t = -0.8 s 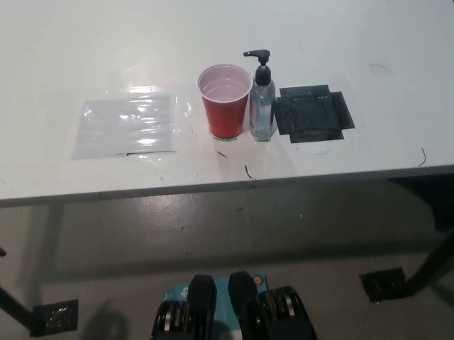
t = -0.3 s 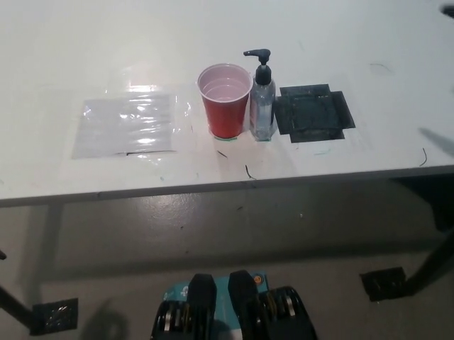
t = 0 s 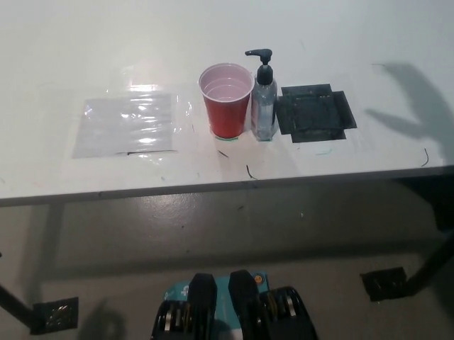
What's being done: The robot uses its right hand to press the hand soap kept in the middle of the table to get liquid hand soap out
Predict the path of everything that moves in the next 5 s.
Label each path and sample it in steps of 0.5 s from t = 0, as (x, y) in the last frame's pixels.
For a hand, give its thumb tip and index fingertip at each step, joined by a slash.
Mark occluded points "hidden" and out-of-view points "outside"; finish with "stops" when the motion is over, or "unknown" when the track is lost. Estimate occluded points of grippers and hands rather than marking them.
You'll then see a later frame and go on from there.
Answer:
left robot hand: (1, 255)/(0, 221) (3, 253)/(0, 219) (6, 249)/(0, 215) (8, 246)/(0, 212) (6, 242)/(0, 208) (2, 234)/(0, 200) (2, 226)/(0, 192) (2, 217)/(0, 183) outside outside outside
right robot hand: outside outside (267, 61)/(234, 0) (246, 86)/(215, 17) (237, 104)/(207, 30) (244, 110)/(211, 36) (245, 112)/(210, 41) (240, 115)/(204, 46) (241, 117)/(204, 49) (238, 95)/(200, 22) (229, 44)/(202, 1)

